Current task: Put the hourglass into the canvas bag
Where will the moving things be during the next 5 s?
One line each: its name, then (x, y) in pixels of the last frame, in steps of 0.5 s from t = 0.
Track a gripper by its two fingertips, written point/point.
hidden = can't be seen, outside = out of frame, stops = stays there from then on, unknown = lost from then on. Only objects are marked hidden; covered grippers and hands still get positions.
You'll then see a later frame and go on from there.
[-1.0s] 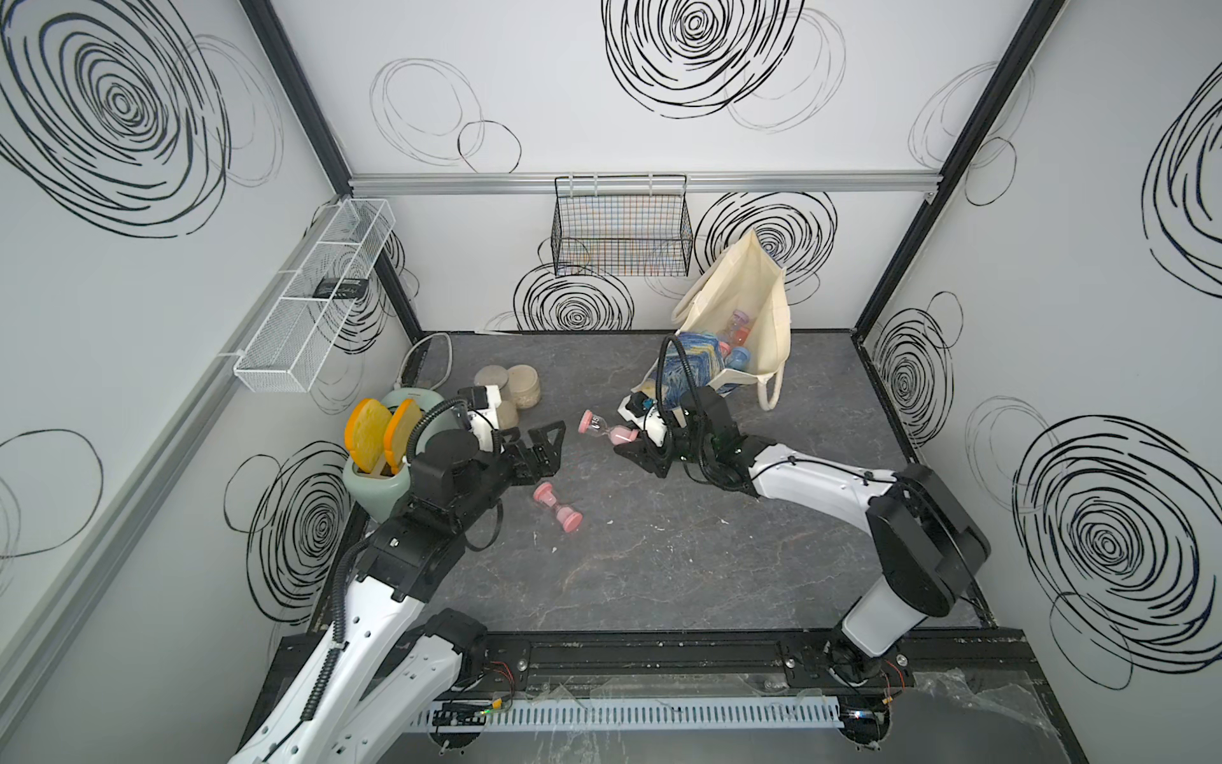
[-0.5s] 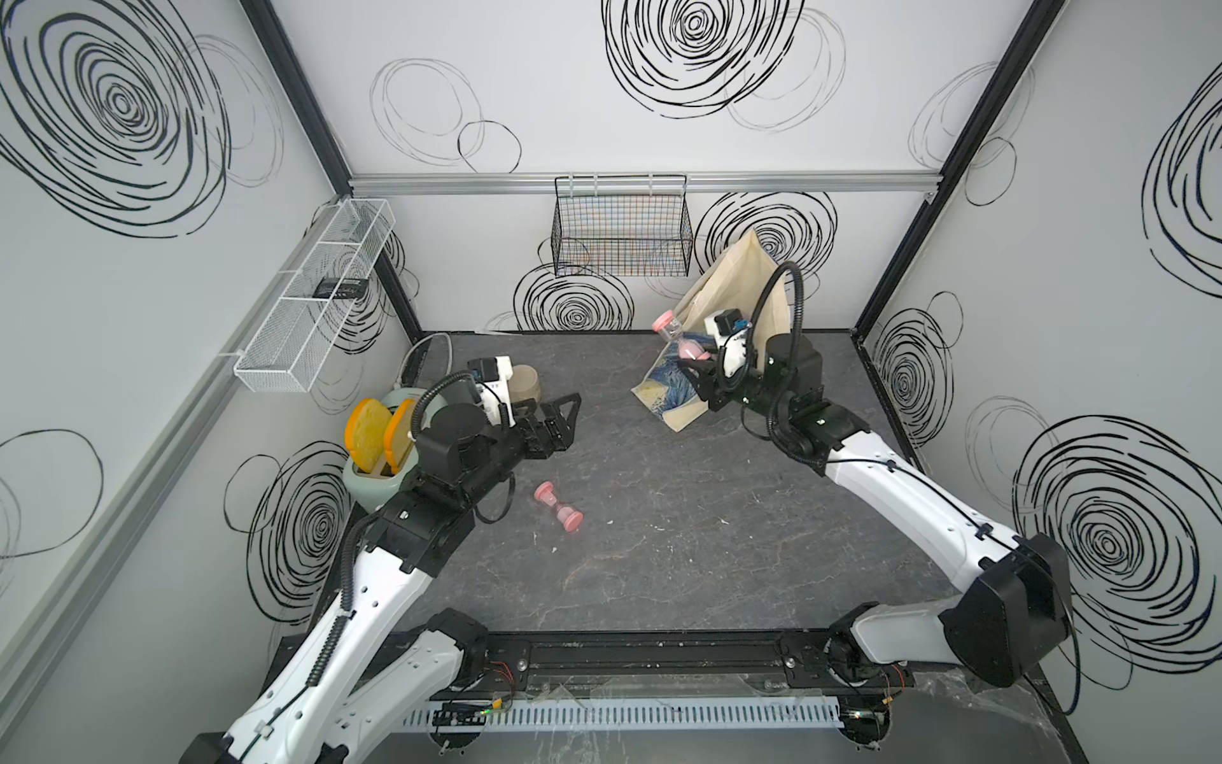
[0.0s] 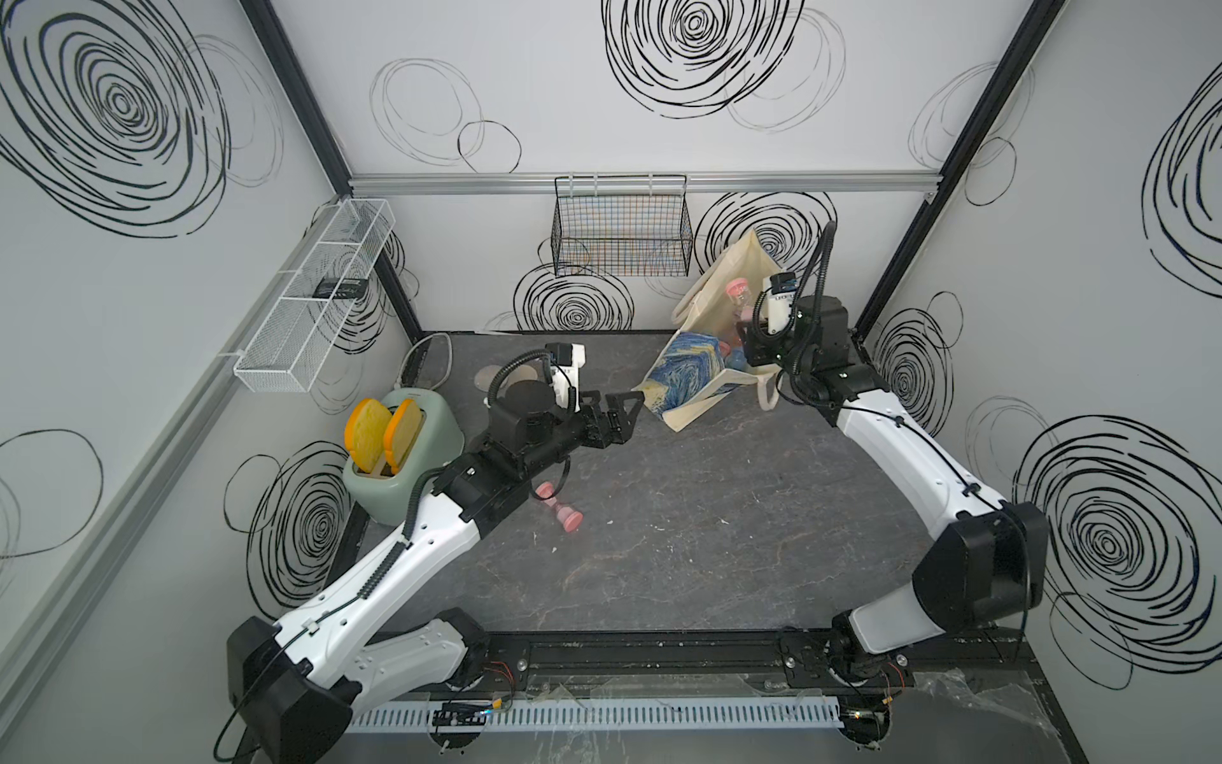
pink hourglass: (743, 306) (739, 317) (727, 327) (723, 331) stops
left gripper: (644, 393)/(632, 428) (657, 395)/(644, 428) (653, 392)/(642, 426) (642, 386)/(631, 420) (621, 384)/(610, 420) (572, 413)/(565, 445) (545, 438)/(543, 470) (536, 448)/(535, 482) stops
right gripper: (739, 330)/(754, 321) (735, 332)/(750, 327) (722, 338)/(735, 330) (723, 325)/(729, 314) (715, 328)/(715, 310) (648, 430)/(637, 404) (590, 511)/(601, 494) (569, 533)/(583, 513) (566, 528)/(580, 509) (565, 521)/(580, 504) (567, 518)/(582, 502)

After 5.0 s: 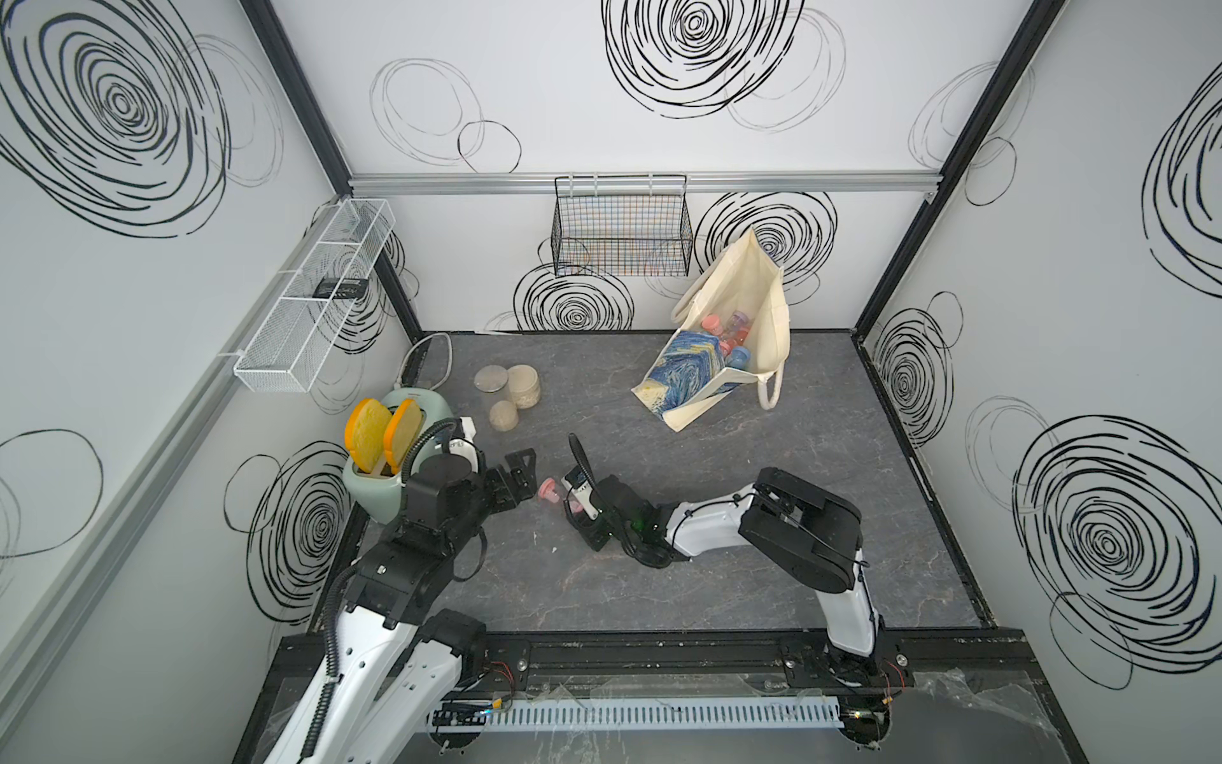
pink hourglass: (563, 500) (565, 499) (591, 436) (666, 347) (710, 326) (734, 317) (728, 328) (720, 338) stops
left gripper: (535, 449)/(535, 483) (533, 449)/(535, 483) (530, 426)/(532, 462) (550, 399)/(546, 435) (591, 398)/(583, 434) (627, 401)/(615, 434) (629, 401)/(618, 434) (615, 397)/(607, 431) (535, 415)/(544, 445) (486, 432)/(505, 459) (501, 432)/(515, 463)
right gripper: (567, 518)/(582, 502) (569, 516)/(584, 500) (595, 460)/(613, 443) (662, 375)/(683, 360) (705, 349)/(721, 338) (730, 333)/(744, 326) (722, 341)/(736, 332) (727, 342)/(729, 325) (773, 406)/(783, 382) (820, 460)/(834, 434) (797, 463)/(806, 434)

